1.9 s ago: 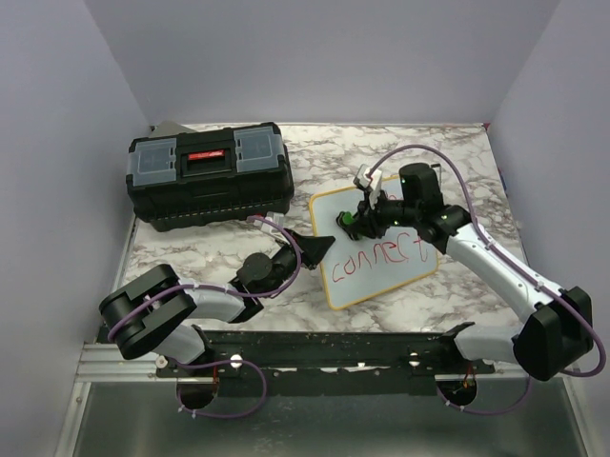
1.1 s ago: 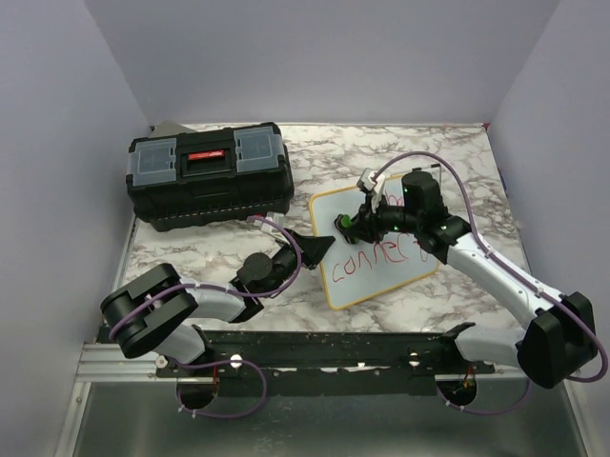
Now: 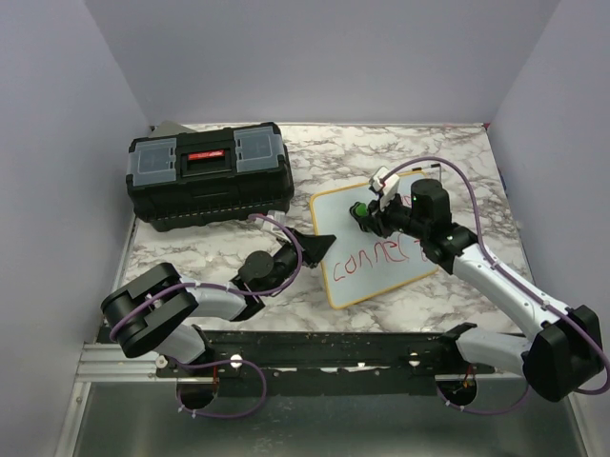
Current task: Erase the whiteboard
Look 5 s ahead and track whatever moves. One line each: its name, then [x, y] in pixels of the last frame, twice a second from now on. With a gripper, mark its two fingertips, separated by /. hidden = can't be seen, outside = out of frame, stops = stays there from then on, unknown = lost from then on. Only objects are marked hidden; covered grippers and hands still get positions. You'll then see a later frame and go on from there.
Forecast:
robot's right gripper: [361, 215]/[364, 212] [353, 237]/[355, 233] [363, 214]/[366, 211] [362, 225]/[364, 220] [364, 217]/[366, 213] [361, 205]/[364, 201] [366, 229]/[368, 224] [365, 201]/[368, 197] [367, 227]/[369, 223] [368, 212]/[371, 209] [368, 212]/[371, 208]

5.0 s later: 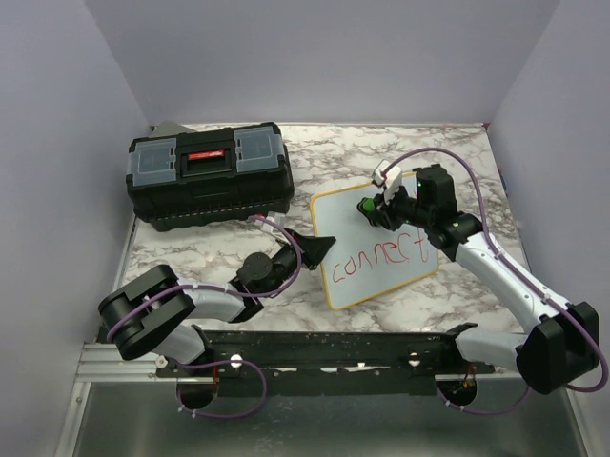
green and black eraser: [369, 210] [367, 223] [368, 212] [365, 217] [366, 215] [367, 214] [365, 216] [370, 210] [365, 225] [365, 210] [364, 221]
robot's right gripper: [368, 212]/[371, 208] [366, 223]/[368, 219] [369, 206]/[372, 202] [362, 228]/[364, 224] [367, 209]/[370, 205] [367, 220]/[369, 216] [364, 216]/[367, 213] [372, 208]/[375, 205] [363, 233]/[365, 228] [365, 205]/[368, 201] [366, 223]/[368, 219]

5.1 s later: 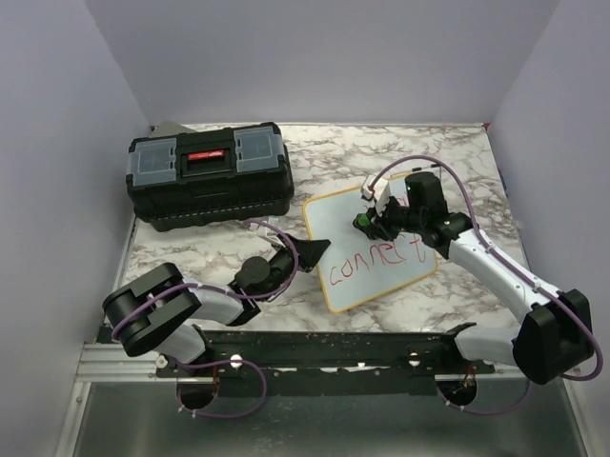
green and black eraser: [364, 225] [365, 221] [367, 217] [368, 213] [368, 213] [376, 211] [379, 204] [377, 208] [376, 212] [374, 223] [376, 212]
robot's right gripper: [364, 227]/[366, 223] [359, 208]/[361, 205] [369, 220]/[371, 217] [367, 215]/[370, 211] [367, 214]/[370, 210] [376, 212]/[379, 208] [379, 204]/[383, 201] [372, 225]/[374, 221] [376, 212]/[379, 209] [374, 222]/[376, 219] [383, 206]/[386, 203]

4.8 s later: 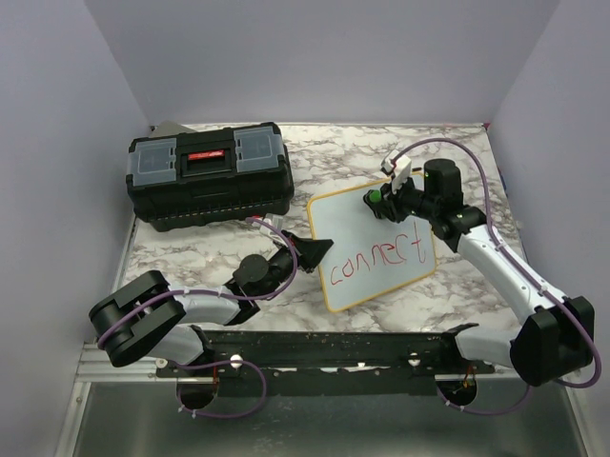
green and black eraser: [375, 202] [379, 228] [377, 228] [375, 228] [383, 202] [379, 227] [383, 203] [377, 222] [377, 215] [377, 209] [382, 197]
robot's right gripper: [376, 203]/[379, 199] [378, 230]/[380, 226] [384, 197]/[387, 194] [374, 230]/[376, 226] [385, 203]/[388, 200] [379, 227]/[381, 224] [383, 205]/[386, 202] [377, 221]/[379, 217] [381, 207]/[384, 204] [377, 213]/[380, 209] [382, 188]/[386, 185]

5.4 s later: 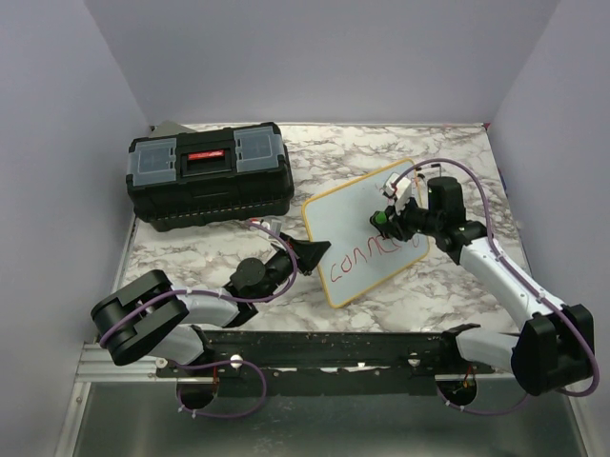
green and black eraser: [380, 223] [381, 192] [379, 190] [379, 193] [380, 193] [380, 190] [379, 191] [381, 199] [386, 196] [387, 199] [387, 204]
robot's right gripper: [379, 225]/[382, 221] [377, 186]/[380, 183] [377, 203]/[380, 200] [375, 192]/[379, 190] [378, 202]/[381, 199] [379, 182]/[383, 180] [375, 201]/[378, 198] [383, 189]/[387, 187] [384, 215]/[386, 212] [387, 186]/[391, 184] [385, 216]/[388, 213]

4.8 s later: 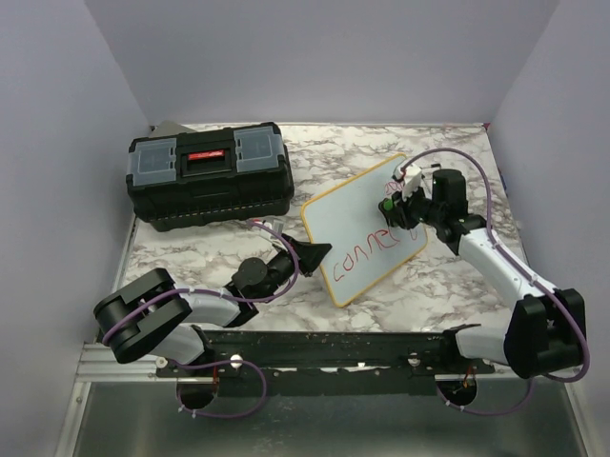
green and black eraser: [388, 210] [386, 193] [387, 209] [386, 187] [381, 202] [383, 197] [385, 192] [388, 200] [388, 198] [387, 188] [385, 201]
robot's right gripper: [386, 212]/[390, 209] [384, 195]/[388, 193] [385, 211]/[388, 208] [384, 188]/[387, 186] [378, 204]/[381, 201] [386, 185]/[390, 183] [385, 193]/[388, 191] [387, 200]/[391, 197] [387, 192]/[390, 190] [379, 186]/[382, 185] [382, 203]/[385, 201]

